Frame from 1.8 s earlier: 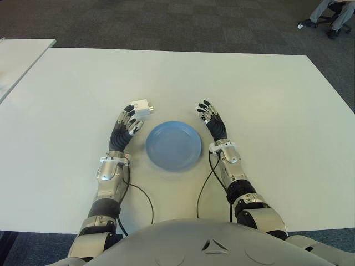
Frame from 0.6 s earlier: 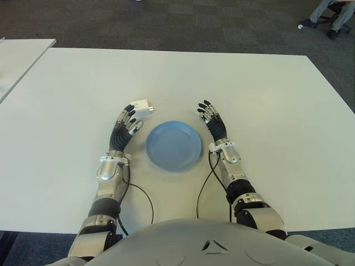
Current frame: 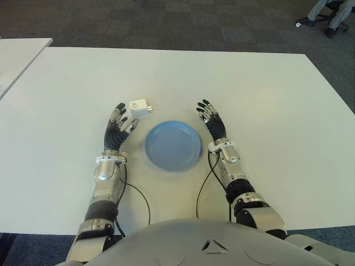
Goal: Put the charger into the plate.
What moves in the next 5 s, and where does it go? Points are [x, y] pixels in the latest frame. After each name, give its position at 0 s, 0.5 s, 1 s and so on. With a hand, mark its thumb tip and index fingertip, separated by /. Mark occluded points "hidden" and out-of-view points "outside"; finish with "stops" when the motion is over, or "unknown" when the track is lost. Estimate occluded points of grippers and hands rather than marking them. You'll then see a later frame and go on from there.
left robot hand: [137, 120]/[124, 104] [129, 103]/[110, 80] [136, 88]/[117, 60] [152, 98]/[143, 66] [159, 109]/[161, 78] [154, 120]/[161, 92] [151, 123]/[156, 97] [149, 123]/[152, 97] [147, 122]/[147, 96] [146, 122]/[142, 97] [146, 121]/[139, 98]

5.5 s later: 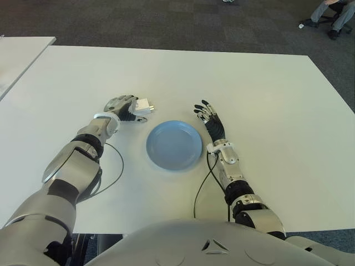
white charger: [141, 108] [142, 108] [143, 109] [143, 109] [143, 109] [143, 109] [143, 108] [143, 108] [143, 108] [145, 106] [153, 96]
left robot hand: [147, 120]/[138, 99] [147, 120]/[137, 99] [147, 120]/[137, 100] [146, 120]/[138, 100] [145, 120]/[138, 100] [144, 120]/[138, 100] [143, 119]/[137, 99] [143, 119]/[137, 99] [144, 119]/[138, 99] [146, 117]/[140, 97] [154, 109]/[148, 87]

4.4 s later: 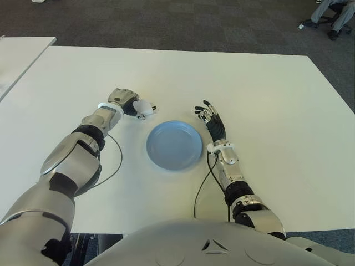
white charger: [144, 108] [152, 98] [160, 88] [167, 87] [174, 98] [180, 109] [180, 120] [175, 132] [168, 145] [167, 148] [167, 148]
left robot hand: [144, 119]/[138, 99] [153, 111]/[146, 89] [161, 103]/[154, 78] [168, 103]/[162, 76] [173, 114]/[170, 86] [177, 125]/[177, 96] [176, 135]/[179, 107] [169, 144]/[176, 118] [173, 152]/[186, 119] [174, 150]/[188, 117] [175, 146]/[187, 114]
right robot hand: [199, 115]/[204, 101] [199, 115]/[204, 100] [199, 114]/[204, 100] [200, 114]/[204, 99] [201, 113]/[205, 99] [202, 111]/[206, 99] [204, 111]/[209, 98] stops

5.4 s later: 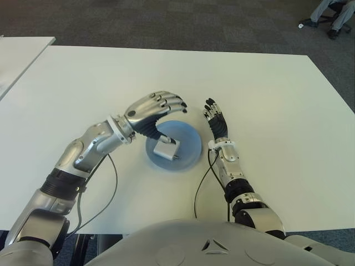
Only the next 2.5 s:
left robot hand: [176, 142]/[186, 111] [150, 99]/[141, 69] [145, 95]/[130, 71] [148, 115]/[135, 97] [147, 123]/[135, 107] [147, 124]/[136, 109]

